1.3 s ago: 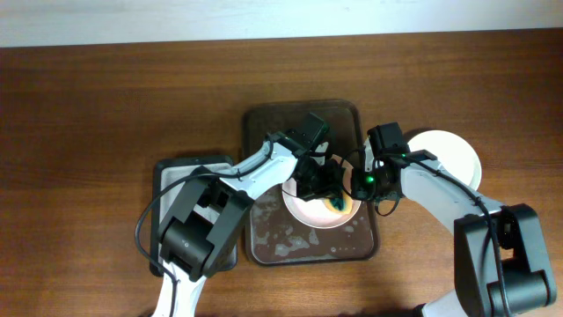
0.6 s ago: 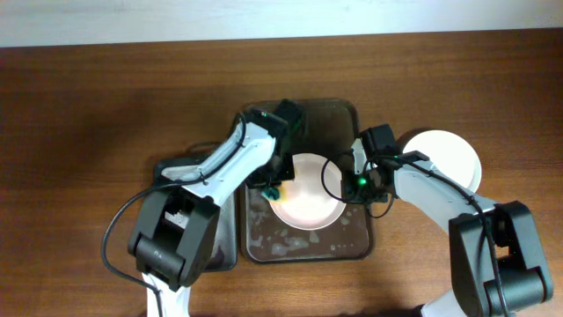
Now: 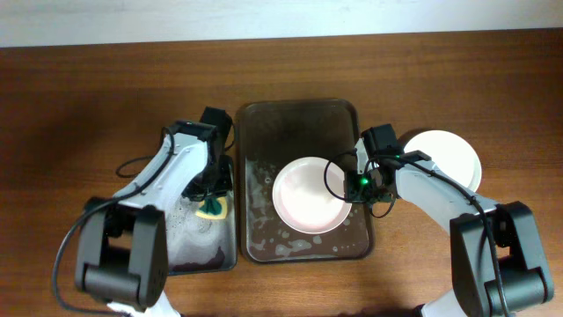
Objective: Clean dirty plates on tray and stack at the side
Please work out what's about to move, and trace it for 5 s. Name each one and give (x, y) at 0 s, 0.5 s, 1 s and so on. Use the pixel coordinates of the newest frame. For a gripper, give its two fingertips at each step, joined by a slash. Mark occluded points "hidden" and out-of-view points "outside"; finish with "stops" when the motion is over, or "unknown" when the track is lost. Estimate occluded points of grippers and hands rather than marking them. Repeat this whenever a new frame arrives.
green and yellow sponge: (212, 205) (211, 196) (212, 176) stops
pale pink plate: (312, 195) (313, 195) (314, 195) (324, 182) (334, 167) (330, 168) (335, 158) (405, 139) (441, 164) stops
small black soapy-water tub: (195, 215) (196, 210) (199, 195) stops
robot's left gripper: (202, 196)/(215, 194) (204, 166)/(204, 166) (207, 141)/(207, 141) (188, 169)/(229, 163) stops
robot's right gripper: (349, 194)/(350, 194) (350, 195)/(350, 195) (351, 195)/(351, 195) (391, 164)/(392, 164) (367, 163)/(367, 162) (359, 165)/(359, 165) (357, 155)/(357, 154) (462, 155)/(462, 155) (469, 156)/(488, 173) (389, 213)/(435, 193) (402, 196)/(456, 180)

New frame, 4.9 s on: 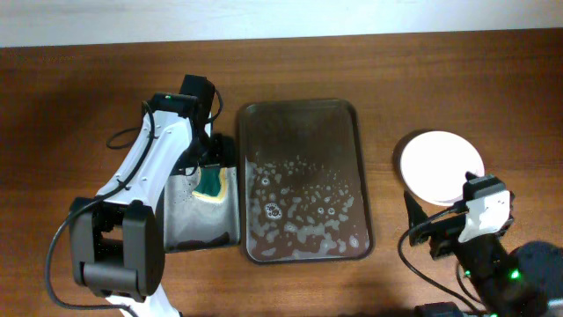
robot's left gripper: (188, 170)/(229, 163) (188, 170)/(229, 164) (188, 170)/(229, 164) (151, 133)/(203, 126) (132, 197)/(182, 195) (136, 192)/(185, 191) (147, 201)/(192, 199) stops
robot's right gripper: (407, 191)/(464, 173) (384, 192)/(433, 179) (380, 198)/(425, 186) stops

